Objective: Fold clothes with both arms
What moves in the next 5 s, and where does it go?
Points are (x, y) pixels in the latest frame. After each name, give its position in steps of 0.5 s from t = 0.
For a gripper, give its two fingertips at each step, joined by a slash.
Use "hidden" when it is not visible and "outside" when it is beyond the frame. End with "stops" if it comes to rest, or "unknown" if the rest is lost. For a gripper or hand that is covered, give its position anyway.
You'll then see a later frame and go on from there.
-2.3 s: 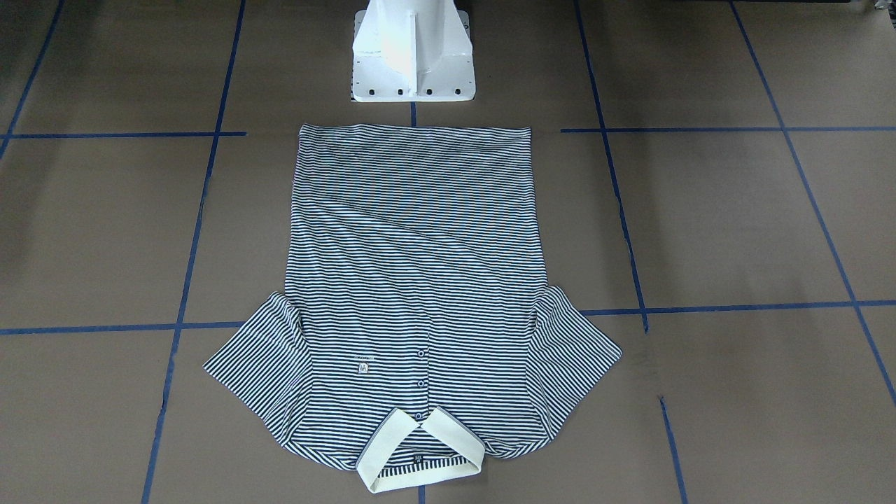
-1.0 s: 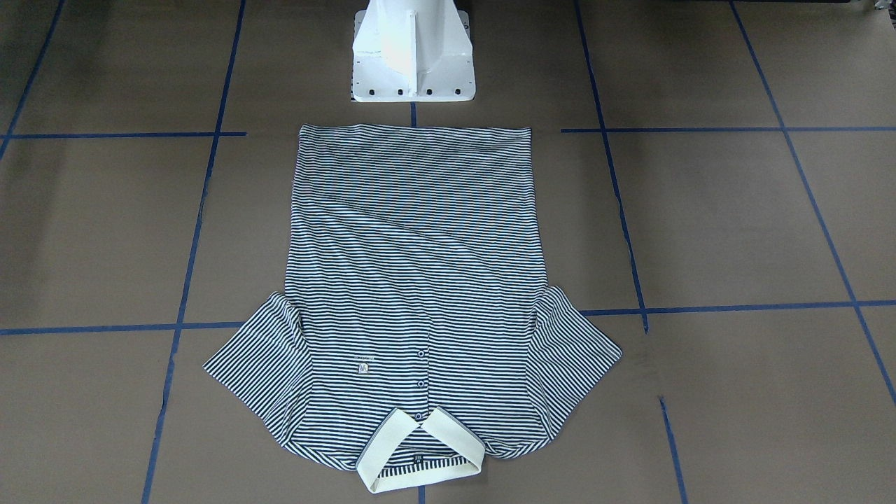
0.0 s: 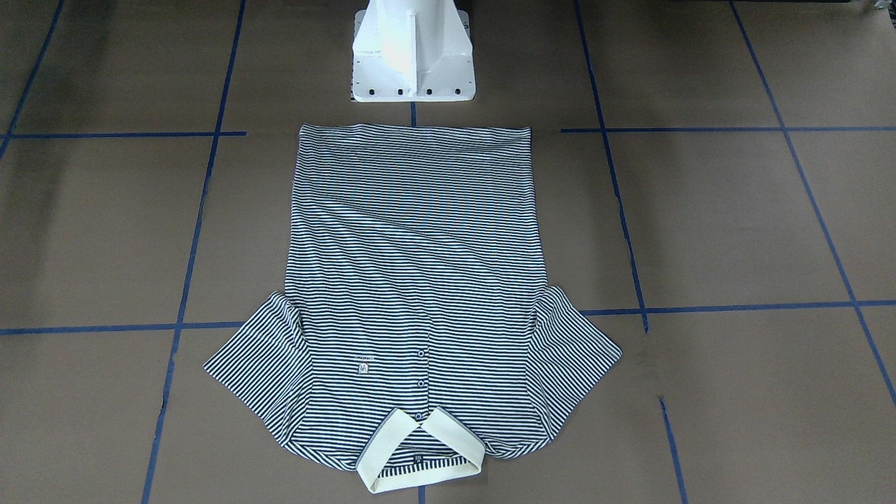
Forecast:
robot's left gripper: outside outside/(851, 252) (863, 291)/(801, 258) (854, 292)/(793, 258) (848, 293)/(788, 260) stops
robot's right gripper: outside (42, 319)/outside (196, 360)/(147, 362) (220, 380)/(186, 379) (230, 373)/(198, 373) (227, 370)/(196, 370) (225, 368)/(197, 368) (215, 370)/(214, 370) (237, 354)/(237, 354) (315, 334)/(314, 334) (353, 342)/(353, 342)

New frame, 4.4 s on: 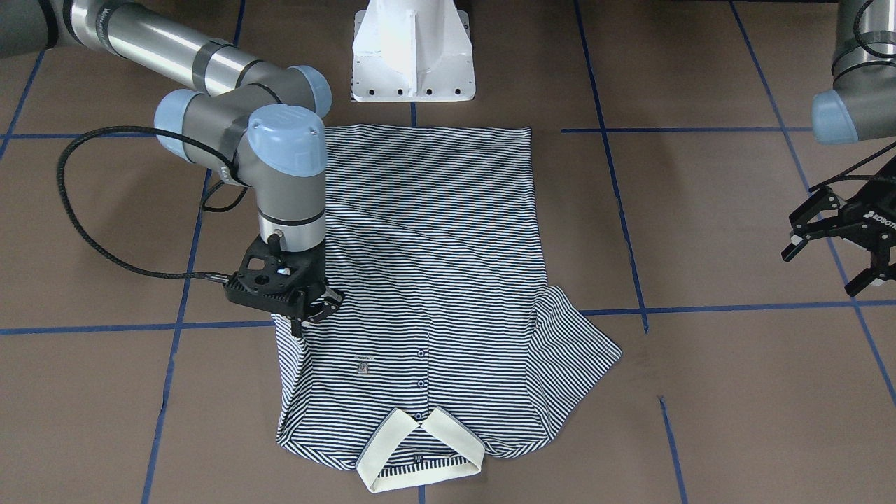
robot's left gripper: (845, 292)/(786, 260) (845, 291)/(786, 260) (845, 289)/(786, 258) (842, 290)/(784, 258) (788, 300)/(735, 277) (701, 320)/(670, 314) (646, 353)/(618, 352) (632, 355)/(606, 354) (626, 353)/(603, 353) (618, 353)/(607, 353) (606, 354)/(605, 354)
robot's right gripper: (299, 333)/(299, 333) (349, 342)/(348, 341) (365, 338)/(364, 338) (395, 337)/(357, 328) (369, 350)/(306, 346) (242, 342)/(171, 353) (204, 326)/(132, 340) stops

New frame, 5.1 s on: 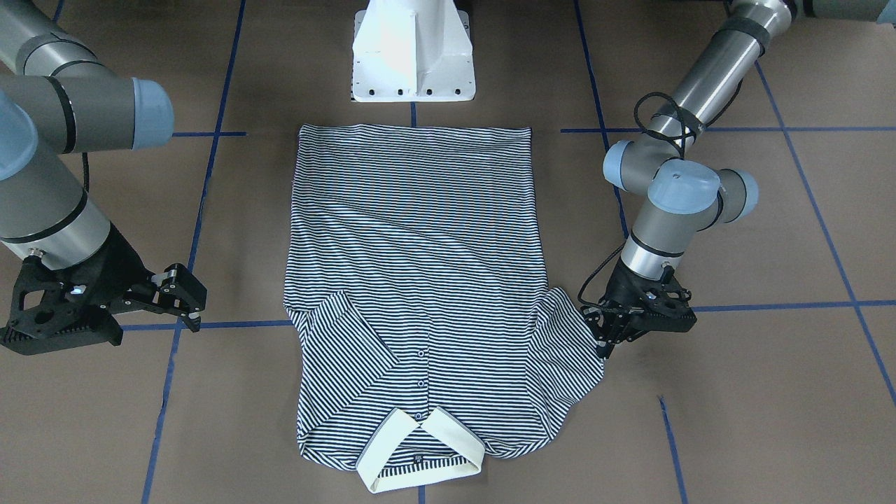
robot's left gripper: (603, 355)/(602, 355) (560, 359)/(560, 359) (494, 351)/(493, 351) (486, 350)/(470, 351) (524, 297)/(470, 292) (530, 218)/(480, 206) (537, 148)/(494, 139) (542, 142)/(506, 139) (537, 146)/(511, 144) (532, 140)/(508, 139) (531, 138)/(514, 137)
robot's right gripper: (197, 327)/(126, 340) (197, 327)/(125, 340) (197, 327)/(126, 340) (201, 322)/(130, 336) (252, 267)/(188, 277) (307, 171)/(255, 174) (317, 123)/(270, 125) stops

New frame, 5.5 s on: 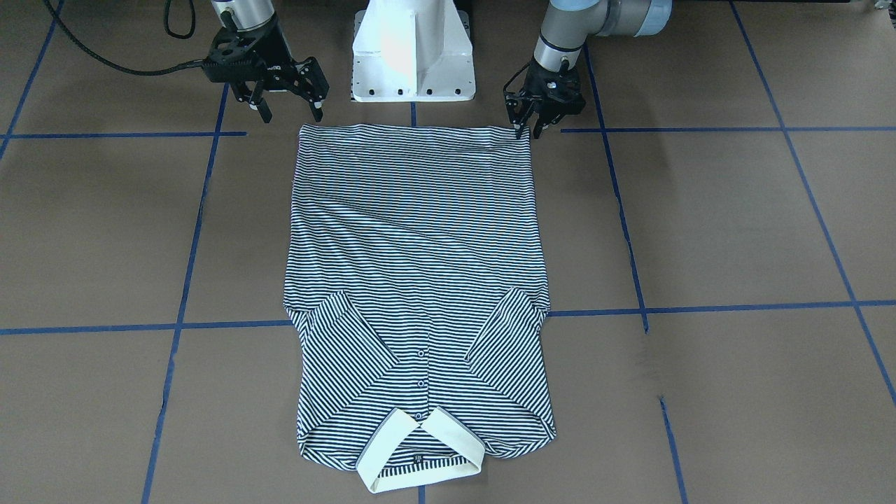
striped polo shirt: (419, 298) (419, 298) (419, 298) (419, 298) (419, 298) (419, 298) (419, 298) (418, 292) (417, 283) (416, 220) (423, 229)
robot's left gripper: (534, 138)/(518, 137) (524, 136)/(523, 136) (519, 131)/(518, 131) (517, 130)/(516, 130) (517, 129)/(516, 129) (517, 129)/(516, 129) (517, 129)/(516, 129) (516, 129)/(515, 129) (517, 89)/(517, 89) (525, 7)/(524, 7) (539, 81)/(538, 81)
robot's right gripper: (319, 119)/(272, 121) (320, 119)/(273, 120) (323, 121)/(293, 119) (317, 127)/(290, 122) (313, 132)/(288, 128) (314, 133)/(292, 129) (313, 132)/(297, 129) (307, 128)/(307, 128) (292, 103)/(291, 103) (261, 33)/(260, 33) (280, 104)/(279, 103)

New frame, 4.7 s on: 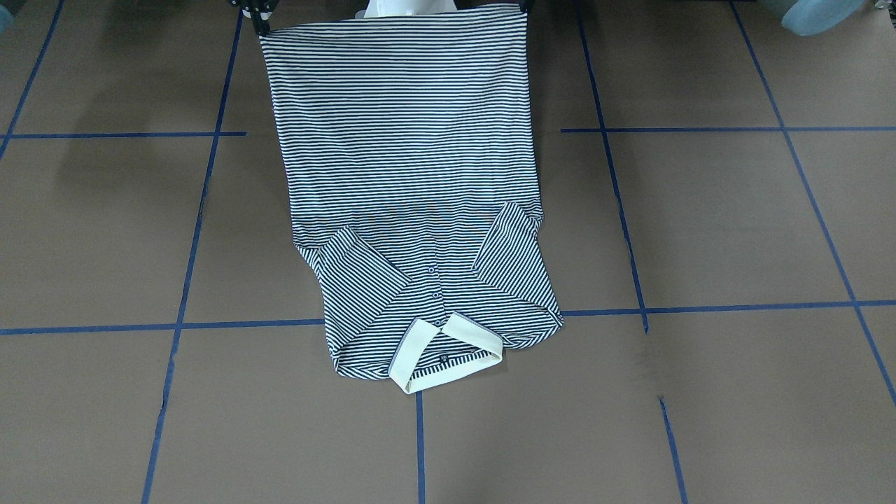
striped polo shirt: (416, 193) (426, 246) (433, 281) stops
robot's left gripper: (525, 17)/(524, 17) (548, 116)/(547, 115) (563, 215)/(563, 215) (572, 300)/(571, 300) (580, 311)/(579, 311) (586, 307)/(579, 307) (609, 274)/(563, 269) (565, 211)/(525, 206) (539, 192)/(514, 191) (546, 192)/(521, 191) (539, 193)/(526, 192)
robot's right gripper: (266, 38)/(265, 38) (287, 150)/(286, 150) (308, 279)/(308, 279) (310, 340)/(310, 339) (306, 344)/(305, 344) (311, 347)/(292, 344) (299, 346)/(243, 346) (287, 334)/(229, 339) stops

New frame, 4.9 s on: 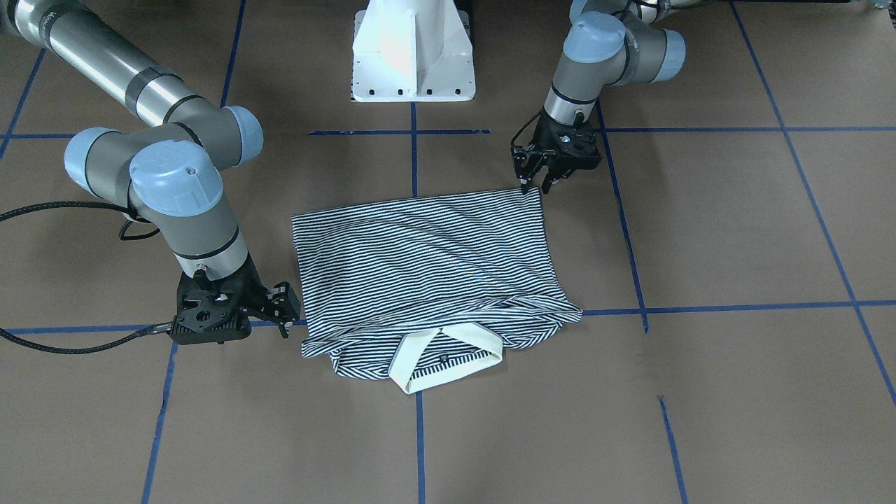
striped polo shirt: (433, 284) (447, 290) (461, 296) (500, 325) (538, 354) (539, 354) (539, 354) (539, 354) (538, 354) (520, 348) (501, 343)
robot's left gripper: (542, 192)/(524, 192) (535, 194)/(534, 194) (584, 235)/(583, 235) (658, 345)/(657, 345) (690, 422)/(689, 422) (711, 419)/(676, 414) (724, 415)/(664, 405) stops
robot's right gripper: (286, 334)/(228, 339) (285, 334)/(227, 340) (283, 334)/(224, 340) (282, 335)/(224, 340) (282, 335)/(224, 340) (326, 332)/(272, 329) (412, 351)/(380, 342) (440, 357)/(411, 348) (436, 356)/(409, 348) (429, 355)/(418, 351) (390, 331)/(388, 330)

